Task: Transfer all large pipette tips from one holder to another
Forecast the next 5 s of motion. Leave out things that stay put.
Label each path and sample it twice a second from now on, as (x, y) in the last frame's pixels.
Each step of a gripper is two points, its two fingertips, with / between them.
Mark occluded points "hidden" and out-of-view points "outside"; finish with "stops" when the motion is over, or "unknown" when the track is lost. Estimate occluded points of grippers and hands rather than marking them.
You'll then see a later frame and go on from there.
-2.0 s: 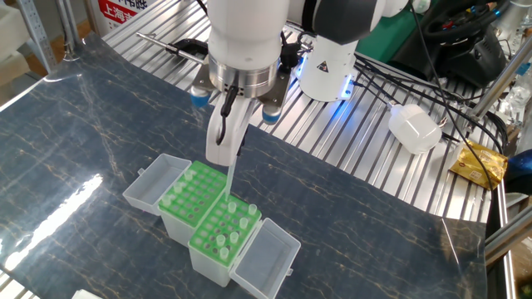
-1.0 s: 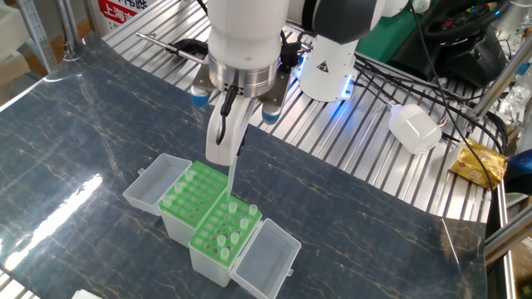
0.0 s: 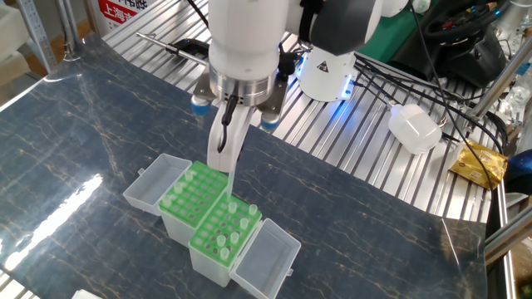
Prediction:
large translucent pipette tip: (232, 182) (231, 186) (231, 190) (230, 194) (230, 199) stops
gripper: (237, 153)/(236, 156) (236, 158)/(235, 160) (237, 159)/(236, 161) (238, 161)/(238, 164) (238, 161)/(238, 164) (238, 161)/(238, 164) (241, 146)/(231, 182) (230, 142)/(227, 179) (215, 139)/(221, 175) (199, 138)/(214, 172) (189, 140)/(208, 171)

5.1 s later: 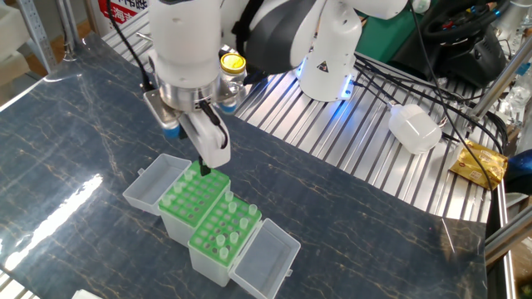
gripper: (187, 140)/(207, 172) (181, 146)/(201, 176) (180, 149)/(200, 179) (181, 156)/(202, 184) (181, 160)/(202, 188) (181, 162)/(202, 189) (181, 162)/(202, 189) (181, 162)/(202, 189) (181, 162)/(202, 189) (191, 174)/(192, 176) (192, 172)/(193, 174)

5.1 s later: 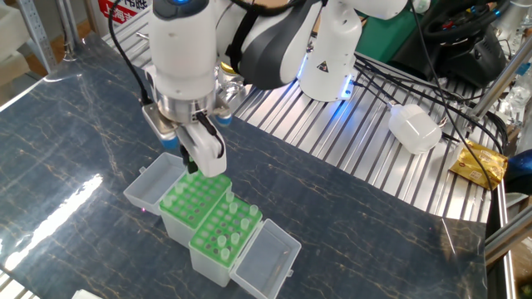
large translucent pipette tip: (191, 177) (190, 173) (188, 169) (187, 163) (188, 159) (191, 157) (197, 160) (205, 166) (209, 171) (218, 184) (218, 190)
gripper: (192, 168)/(193, 170) (190, 164)/(192, 166) (186, 155)/(187, 157) (187, 148)/(189, 150) (189, 142)/(190, 144) (191, 137)/(193, 139) (198, 136)/(199, 138) (209, 145)/(210, 147) (211, 147)/(211, 149) (221, 159)/(221, 162) (220, 165)/(220, 167)

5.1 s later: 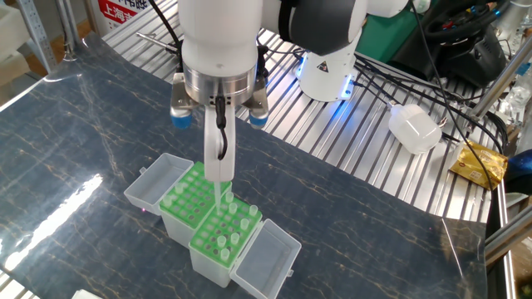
large translucent pipette tip: (218, 191) (218, 192) (219, 194) (219, 198) (219, 203) (220, 208) (220, 212) stops
gripper: (220, 165)/(220, 168) (220, 165)/(220, 168) (221, 165)/(221, 168) (221, 167)/(221, 170) (221, 170)/(221, 173) (221, 172)/(221, 175) (221, 172)/(221, 175) (221, 172)/(221, 175) (220, 157)/(219, 197) (208, 159)/(214, 199) (189, 162)/(204, 198)

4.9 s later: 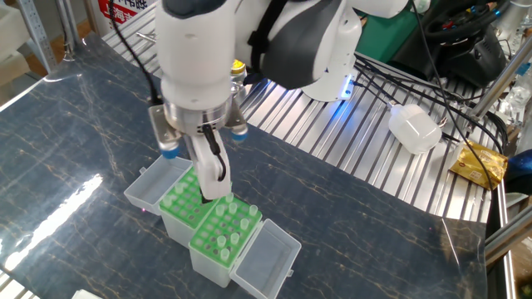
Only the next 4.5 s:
gripper: (193, 161)/(207, 199) (174, 163)/(194, 197) (166, 165)/(188, 196) (166, 167)/(189, 198) (165, 172)/(189, 202) (168, 173)/(192, 202) (168, 173)/(192, 202) (168, 173)/(192, 202) (168, 173)/(192, 202) (179, 186)/(180, 188)

